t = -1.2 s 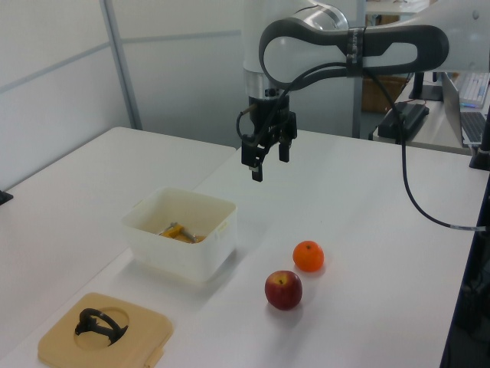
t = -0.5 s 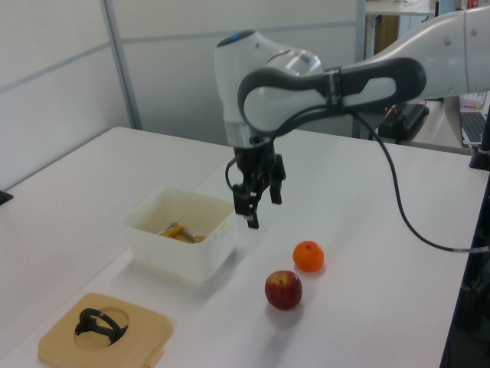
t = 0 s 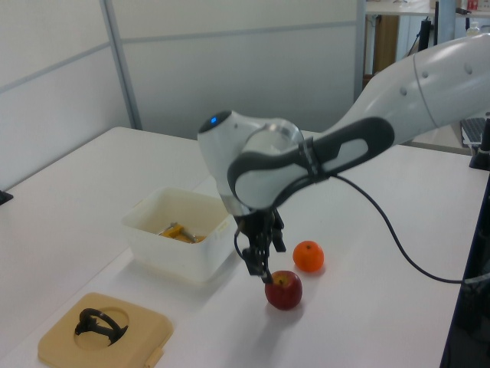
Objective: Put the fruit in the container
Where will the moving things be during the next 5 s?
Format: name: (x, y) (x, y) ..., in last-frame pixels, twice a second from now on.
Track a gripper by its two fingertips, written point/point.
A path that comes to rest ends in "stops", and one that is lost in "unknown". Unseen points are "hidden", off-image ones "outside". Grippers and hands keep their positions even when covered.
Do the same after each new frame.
red apple: (283, 290) (283, 288) (271, 259) (234, 205) (209, 203) (212, 229) stops
orange: (308, 256) (308, 256) (308, 256) (308, 256) (308, 256) (308, 256) (308, 256) (308, 255) (301, 244) (263, 195) (220, 186)
gripper: (281, 252)/(268, 281) (289, 270)/(280, 301) (279, 247)/(270, 272) (241, 183)/(226, 204) (221, 190)/(199, 209) (249, 196)/(227, 218) (298, 230)/(288, 256) (313, 242)/(305, 268) (307, 235)/(302, 255) (272, 181)/(263, 200) (226, 174)/(211, 191)

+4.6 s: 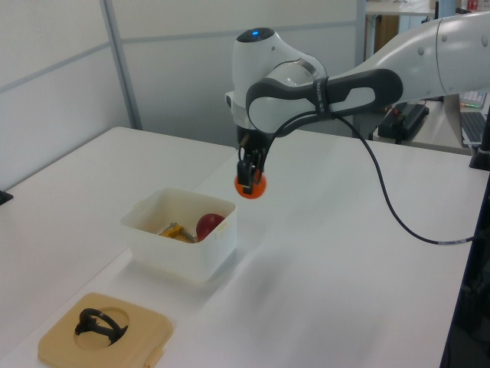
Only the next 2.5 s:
orange: (250, 184) (208, 186) hidden hidden hidden hidden
gripper: (258, 174)/(248, 192) (219, 179)/(203, 195) (228, 185)/(206, 203) (280, 168)/(257, 189) (308, 141)/(283, 159) (309, 142)/(283, 159)

